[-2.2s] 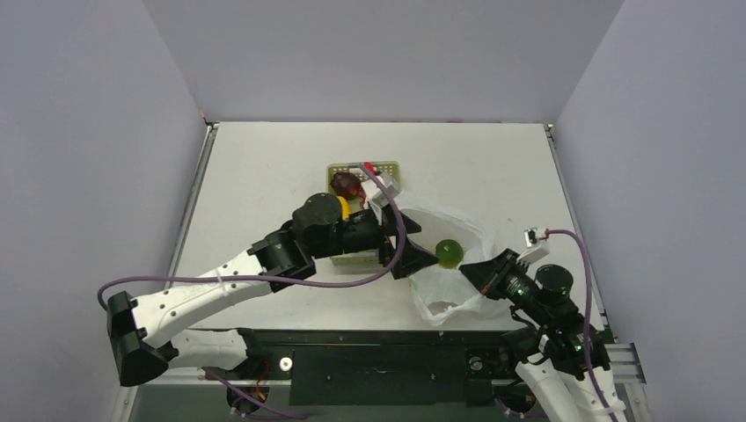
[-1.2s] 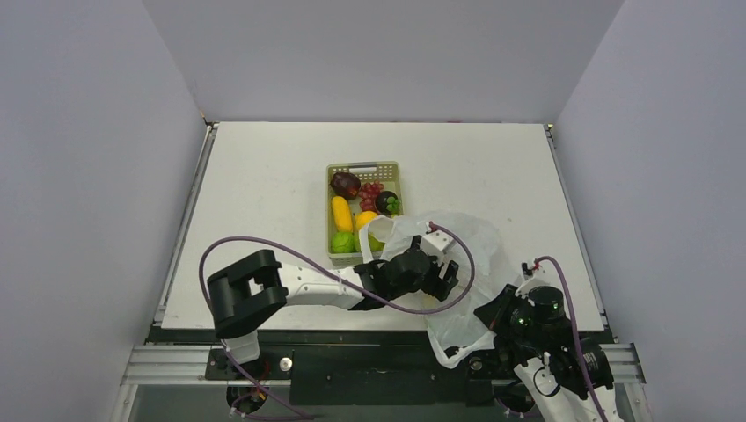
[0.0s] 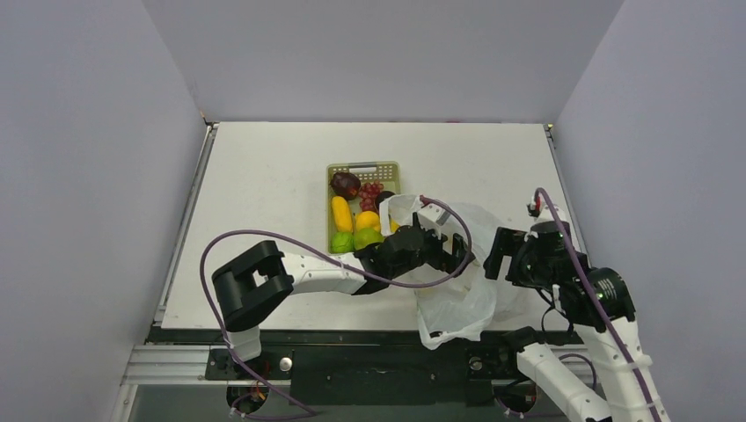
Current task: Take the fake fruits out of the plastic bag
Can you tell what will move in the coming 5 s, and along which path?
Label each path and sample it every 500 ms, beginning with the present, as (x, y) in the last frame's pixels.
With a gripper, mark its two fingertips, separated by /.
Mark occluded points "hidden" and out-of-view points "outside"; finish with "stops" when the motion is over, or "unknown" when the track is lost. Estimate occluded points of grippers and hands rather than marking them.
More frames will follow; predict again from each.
dark green fake fruit: hidden (459, 248) hidden hidden (450, 257) (456, 263) hidden hidden (453, 258) (456, 253) (456, 251)
white plastic bag: (457, 268) (453, 260) (444, 251) (448, 266) (450, 264) (452, 267) (457, 275) (461, 278) (460, 277) (465, 271) (463, 268)
robot's left gripper: (447, 238)/(473, 254) (436, 241)/(460, 254) (429, 229)/(453, 245) (428, 251)/(450, 266) (437, 237)/(462, 254) (435, 254)/(459, 272) (431, 256)/(448, 267) (433, 252)/(449, 262) (451, 254)/(458, 260) (449, 254)/(456, 260) (437, 249)/(460, 261)
robot's right gripper: (485, 263)/(517, 270) (477, 242)/(480, 242) (455, 215)/(455, 215) (473, 259)/(473, 259) (472, 262)/(472, 262) (471, 263)/(471, 263) (484, 290)/(484, 290) (484, 302)/(484, 302) (493, 278)/(493, 278) (497, 262)/(497, 262) (493, 265)/(493, 265)

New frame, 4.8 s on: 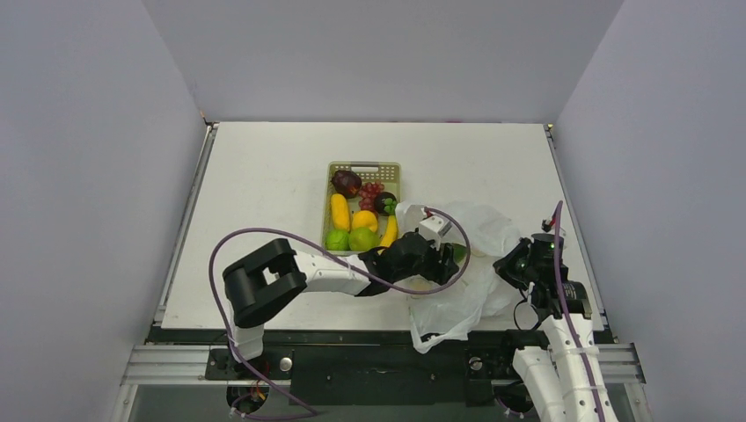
dark green fake fruit: (456, 253) (457, 248) hidden hidden (472, 253) (433, 251) hidden hidden (340, 213) stops
white plastic bag: (463, 270) (463, 262) (464, 265) (464, 267) (464, 267) (476, 254) (516, 238) (536, 236) (537, 237) (528, 243) (525, 246)
robot's left gripper: (442, 257)/(456, 266) (434, 232)/(463, 246) (445, 231)/(473, 245) (456, 229)/(475, 239) (465, 240)/(482, 254) (440, 252)/(455, 264) (363, 195)/(382, 201) (339, 197)/(359, 201) (330, 194)/(357, 199) (322, 179)/(354, 185) (296, 158)/(330, 168)
robot's right gripper: (494, 264)/(494, 264) (492, 267)/(492, 267) (490, 267)/(490, 267) (491, 266)/(491, 266) (496, 263)/(496, 263) (514, 258)/(514, 258) (549, 242)/(549, 242) (562, 236)/(562, 236) (563, 235)/(563, 235) (555, 231)/(580, 253) (556, 209)/(591, 230)

